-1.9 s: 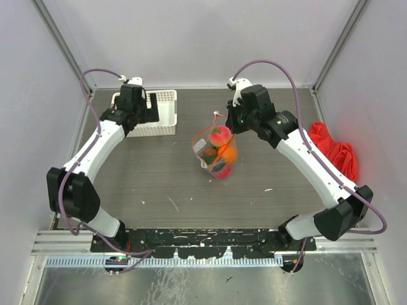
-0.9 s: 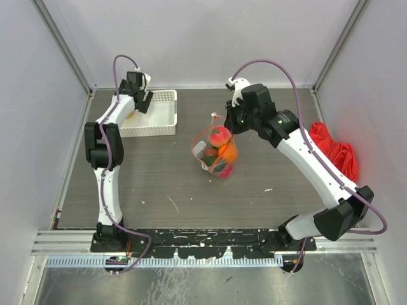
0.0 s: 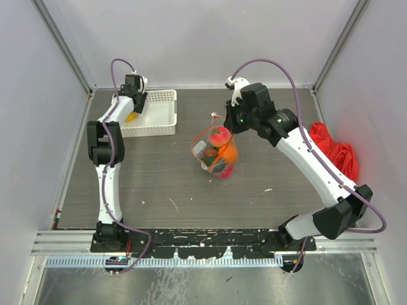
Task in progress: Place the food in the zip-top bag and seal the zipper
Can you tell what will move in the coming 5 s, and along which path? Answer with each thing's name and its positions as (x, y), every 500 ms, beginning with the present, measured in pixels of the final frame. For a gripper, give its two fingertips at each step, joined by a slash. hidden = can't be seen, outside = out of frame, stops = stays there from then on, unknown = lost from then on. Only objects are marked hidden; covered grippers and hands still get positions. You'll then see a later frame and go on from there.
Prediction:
yellow lemon: (129, 116) (129, 119) (130, 121) (131, 123) (133, 123) (136, 118) (148, 117) (172, 123) (197, 132) (219, 143) (214, 155)
robot's left gripper: (125, 107)/(136, 110) (126, 110)/(138, 112) (124, 117)/(141, 120) (124, 122)/(140, 124) (128, 124)/(141, 124) (130, 113)/(143, 110) (144, 112)/(156, 106) (169, 115)/(181, 113) (197, 124)/(207, 128) (216, 133)/(228, 140) (213, 134)/(229, 142)

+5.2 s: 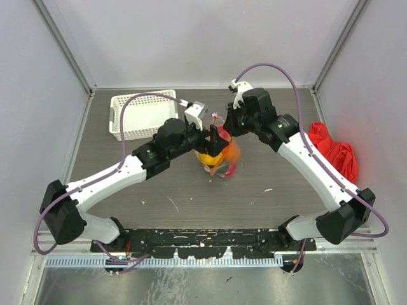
yellow lemon: (210, 156) (210, 155) (210, 155) (207, 154) (210, 161) (214, 165) (215, 165) (216, 165) (212, 168) (208, 172) (208, 173)
clear zip-top bag of fruit with orange zipper: (219, 148) (219, 148) (219, 148) (213, 150) (208, 156) (206, 159) (206, 160) (205, 160) (203, 163) (200, 166) (200, 166)
robot's left gripper: (211, 133)/(228, 142) (192, 133)/(210, 140) (196, 145)/(206, 148) (199, 146)/(200, 147) (194, 152)/(195, 152) (194, 148)/(194, 148) stops
robot's right gripper: (224, 127)/(225, 127) (224, 127)/(225, 127) (224, 127)/(224, 127) (224, 127)/(224, 127) (216, 125)/(223, 123) (211, 142)/(227, 136) (214, 158)/(230, 156) (221, 152)/(237, 151) (223, 154)/(227, 153) (222, 140)/(226, 140) (225, 164)/(235, 163)

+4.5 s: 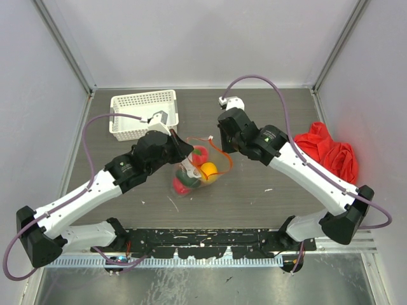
yellow lemon: (208, 172) (208, 173) (210, 169) (212, 162) (213, 157) (212, 159) (211, 160) (211, 161) (211, 160) stops
robot's left gripper: (192, 147)/(192, 147) (192, 147)/(192, 147) (192, 148)/(193, 148) (208, 157)/(209, 157) (195, 151)/(204, 152) (166, 139)/(177, 139) (171, 133)/(180, 137) (178, 136)/(182, 140) (180, 138)/(180, 138) stops
robot's right gripper: (223, 143)/(228, 142) (225, 165)/(235, 164) (222, 155)/(223, 155) (212, 139)/(212, 139) (211, 143)/(211, 142) (212, 142)/(212, 142) (211, 141)/(211, 141) (209, 141)/(210, 141) (209, 142)/(210, 141) (214, 149)/(223, 140) (228, 158)/(235, 152)

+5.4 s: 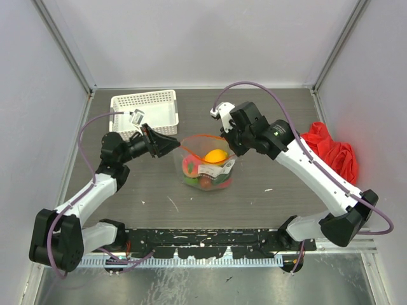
yellow lemon: (216, 158) (212, 162) (217, 161) (217, 161) (216, 160) (216, 160) (215, 162) (214, 164) stops
clear zip-top bag of fruit with orange zipper: (205, 163) (209, 162) (212, 159) (213, 158) (213, 158) (213, 157) (212, 160) (211, 163) stops
robot's left gripper: (176, 139)/(179, 142) (172, 145)/(178, 150) (163, 150)/(174, 159) (176, 154)/(186, 168) (186, 151)/(193, 163) (192, 157)/(192, 158) (190, 160)/(190, 160) stops
robot's right gripper: (232, 147)/(232, 147) (234, 142)/(234, 142) (237, 138)/(238, 137) (237, 138)/(237, 138) (236, 138)/(237, 137) (236, 138)/(236, 138) (218, 143)/(226, 134) (193, 163)/(195, 147) (183, 164)/(183, 151) (181, 163)/(180, 154) (182, 159)/(182, 158)

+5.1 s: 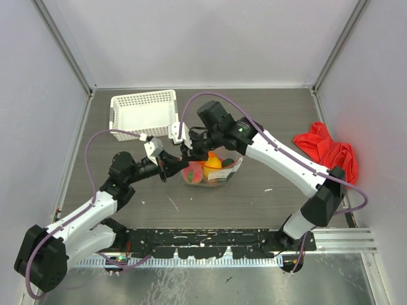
yellow lemon: (212, 167) (212, 165) (216, 165) (217, 167) (216, 168) (217, 169) (219, 169) (220, 170) (219, 172) (215, 175) (211, 174)
robot's left gripper: (188, 162)/(188, 163) (187, 160)/(187, 160) (187, 158)/(189, 161) (194, 152)/(196, 160) (197, 158)/(197, 158) (192, 155)/(192, 156) (191, 154)/(192, 157) (196, 149)/(200, 159) (203, 151)/(204, 154) (199, 151)/(200, 152) (192, 147)/(192, 148)
robot's right gripper: (183, 159)/(182, 158) (191, 155)/(191, 154) (199, 153)/(199, 151) (198, 156)/(198, 155) (198, 155)/(198, 154) (202, 152)/(202, 150) (209, 152)/(209, 151) (209, 154)/(209, 153) (208, 155)/(208, 154) (209, 152)/(209, 151) (217, 154)/(217, 153)

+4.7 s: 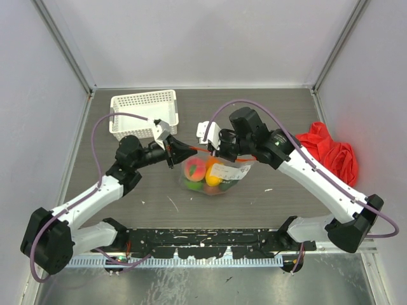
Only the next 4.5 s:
yellow lemon: (214, 176) (209, 173) (204, 171) (203, 168) (202, 166) (210, 160) (217, 161) stops
clear zip-top bag of fruit with orange zipper: (214, 170) (211, 167) (206, 166) (204, 163) (204, 161) (209, 162) (214, 172) stops
robot's left gripper: (196, 149)/(196, 149) (188, 145)/(189, 145) (181, 141)/(182, 142) (176, 141)/(176, 141) (177, 141)/(178, 141) (192, 134)/(193, 134) (194, 150)/(196, 151) (178, 152)/(186, 154) (136, 137)/(157, 141) (111, 137)/(137, 139)
robot's right gripper: (213, 152)/(213, 151) (221, 155)/(221, 154) (231, 157)/(231, 156) (240, 156)/(241, 155) (241, 151)/(241, 150) (246, 139)/(247, 138) (244, 160)/(245, 159) (245, 162)/(253, 160) (264, 140)/(290, 138) (292, 138)/(320, 146)

